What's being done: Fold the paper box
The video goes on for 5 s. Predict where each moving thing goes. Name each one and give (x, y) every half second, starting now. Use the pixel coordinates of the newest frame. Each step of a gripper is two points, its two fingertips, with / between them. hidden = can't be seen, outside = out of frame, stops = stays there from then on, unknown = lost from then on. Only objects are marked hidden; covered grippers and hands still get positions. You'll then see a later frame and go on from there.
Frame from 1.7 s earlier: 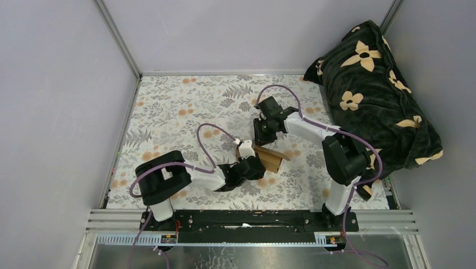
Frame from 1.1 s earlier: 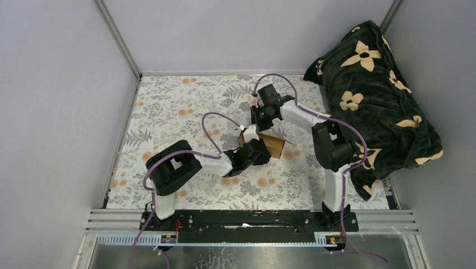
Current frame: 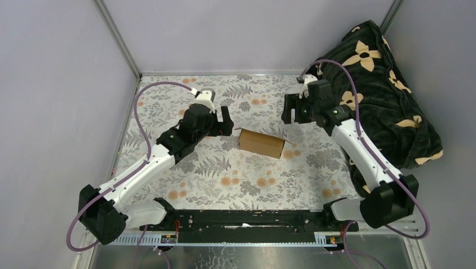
robot's left gripper: (213, 122)/(233, 123) (218, 126)/(234, 131) (215, 124)/(231, 130) (221, 124)/(235, 131) (223, 124)/(236, 131) (224, 125)/(236, 132) (224, 124)/(237, 131) (227, 126)/(239, 133) stops
robot's right gripper: (282, 117)/(300, 115) (285, 135)/(296, 131) (286, 144)/(296, 139) (287, 144)/(295, 139) (285, 144)/(292, 140) (284, 142)/(290, 139) (285, 140)/(289, 138) (285, 140)/(290, 138) stops

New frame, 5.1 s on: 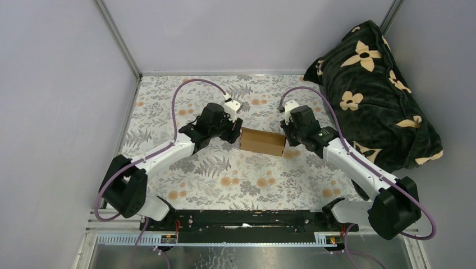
robot's left gripper: (230, 127)/(240, 133) (233, 125)/(239, 130) (235, 124)/(240, 128) (238, 126)/(240, 127) (239, 125)/(241, 126) (243, 125)/(244, 126) stops

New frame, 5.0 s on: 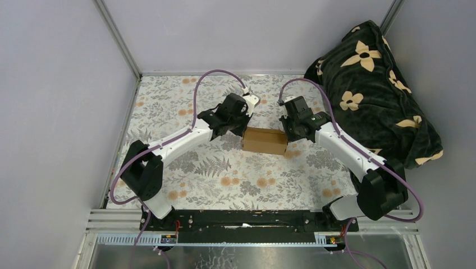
brown paper box: (266, 140) (268, 140) (270, 141) (272, 142) (273, 142) (275, 143) (276, 144) (279, 145) stops
robot's left gripper: (245, 128)/(245, 129) (247, 126)/(248, 127) (248, 127)/(249, 128) (249, 129)/(250, 130) (250, 130)/(251, 131) (251, 131)/(252, 131) (253, 132)/(254, 132) (256, 133)/(257, 133) (258, 135)/(259, 135) stops
robot's right gripper: (288, 137)/(288, 137) (287, 135)/(287, 135) (287, 137)/(287, 137) (288, 136)/(291, 135) (294, 136)/(296, 135) (298, 137)/(298, 137) (297, 137)/(297, 137) (299, 138)/(299, 138) (300, 140)/(300, 140) stops

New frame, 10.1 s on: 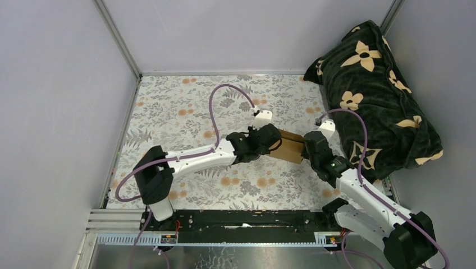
robot's left gripper: (261, 143)/(263, 143) (249, 139)/(252, 139) (260, 132)/(264, 133) (261, 137)/(265, 138) (258, 136)/(263, 137) (256, 134)/(262, 137) (257, 132)/(264, 135) (260, 129)/(265, 131) (261, 129)/(263, 130) stops

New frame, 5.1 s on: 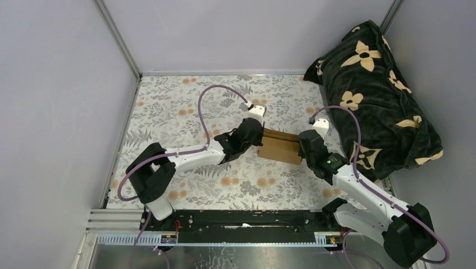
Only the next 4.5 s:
brown paper box: (282, 146) (282, 147) (282, 148) (281, 149) (281, 150) (282, 151) (282, 153) (283, 155) stops
robot's left gripper: (261, 132)/(261, 132) (261, 133)/(261, 133) (262, 135)/(262, 135) (261, 138)/(261, 138) (261, 141)/(261, 141) (261, 144)/(261, 144) (261, 146)/(261, 146) stops
robot's right gripper: (305, 145)/(305, 145) (305, 145)/(305, 145) (305, 145)/(305, 145) (305, 145)/(305, 145) (304, 145)/(304, 145) (305, 146)/(305, 146) (305, 148)/(305, 148) (298, 150)/(308, 152) (299, 149)/(317, 153) (290, 130)/(308, 133)

